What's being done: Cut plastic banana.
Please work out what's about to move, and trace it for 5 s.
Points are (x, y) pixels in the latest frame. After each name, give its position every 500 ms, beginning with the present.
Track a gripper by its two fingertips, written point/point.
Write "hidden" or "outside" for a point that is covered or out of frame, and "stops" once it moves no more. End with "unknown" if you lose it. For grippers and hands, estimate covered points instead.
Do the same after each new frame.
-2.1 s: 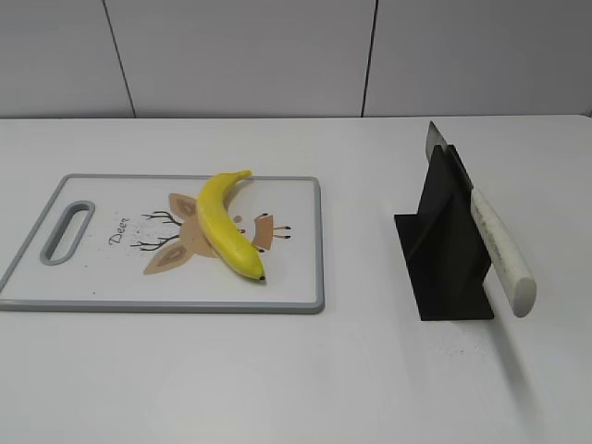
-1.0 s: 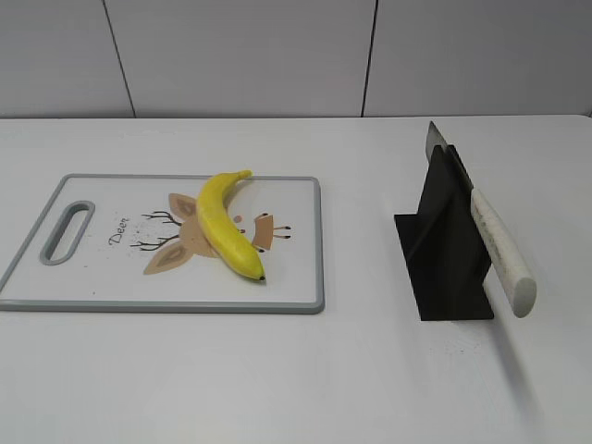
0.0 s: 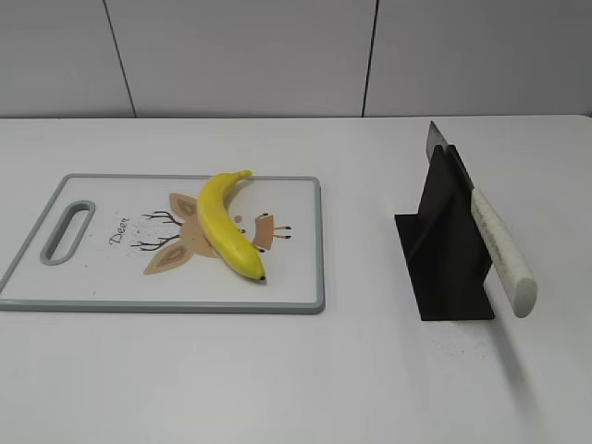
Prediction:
white-handled knife: (479, 213) (479, 213) (479, 213) (480, 212) (483, 209) (482, 190) (455, 109) (416, 82) (337, 89) (285, 122) (258, 122)
robot's left gripper: outside outside outside outside outside outside outside outside outside/(1, 108) (106, 55)/(108, 104) (158, 104)/(155, 149)
robot's right gripper: outside outside (496, 225)/(559, 219) (469, 259)/(516, 255) (487, 263)/(507, 261) (496, 231)/(518, 230) (491, 141)/(506, 135) (474, 109)/(481, 96) (404, 108)/(407, 97) (344, 143)/(345, 132) (318, 133)/(317, 122)

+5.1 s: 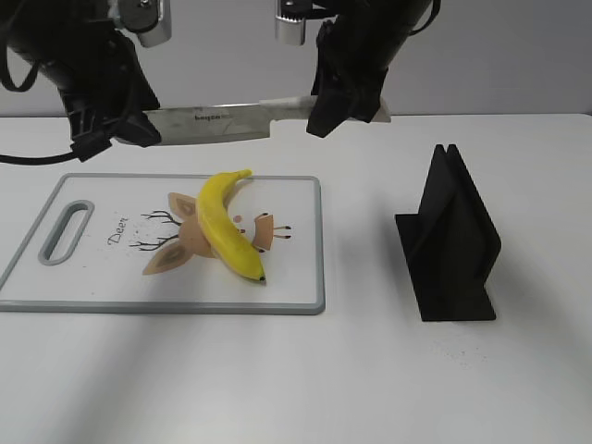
white-handled knife: (253, 119) (247, 122) (249, 140) (255, 192) (258, 199) (259, 176) (264, 143) (337, 50) (397, 27) (445, 78) (492, 130)
robot's left gripper: (160, 106)/(158, 146) (167, 125)/(166, 141) (172, 154)/(171, 154) (188, 205)/(188, 205) (195, 211)/(195, 211) (187, 193)/(187, 193) (171, 94)/(180, 145) (49, 14)/(95, 58) outside outside outside
robot's right gripper: (316, 132)/(315, 121) (312, 135)/(310, 124) (311, 150)/(309, 140) (317, 201)/(316, 191) (322, 218)/(321, 208) (317, 188)/(315, 179) (327, 163)/(326, 152) (354, 66)/(362, 57) (412, 17)/(431, 15) (496, 99)/(518, 98) (506, 179)/(528, 179)

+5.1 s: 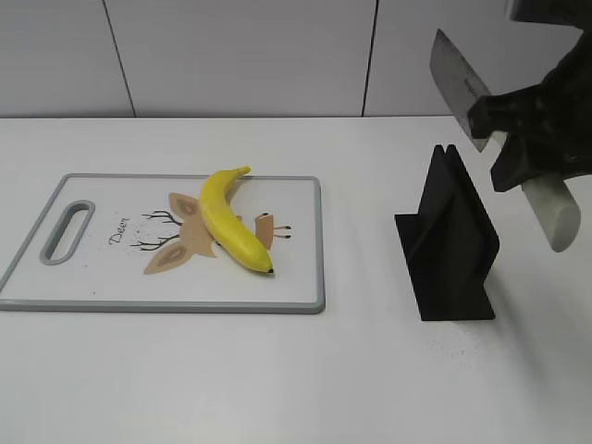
white-handled knife: (500, 138) (496, 146) (486, 168) (488, 167) (491, 176) (488, 195) (480, 206) stops
robot's right gripper: (506, 177)/(528, 177) (503, 179)/(525, 179) (490, 205)/(511, 205) (485, 205)/(506, 205) (498, 219)/(520, 219) (496, 231)/(517, 231) (455, 233)/(522, 233) (538, 228)/outside outside outside outside

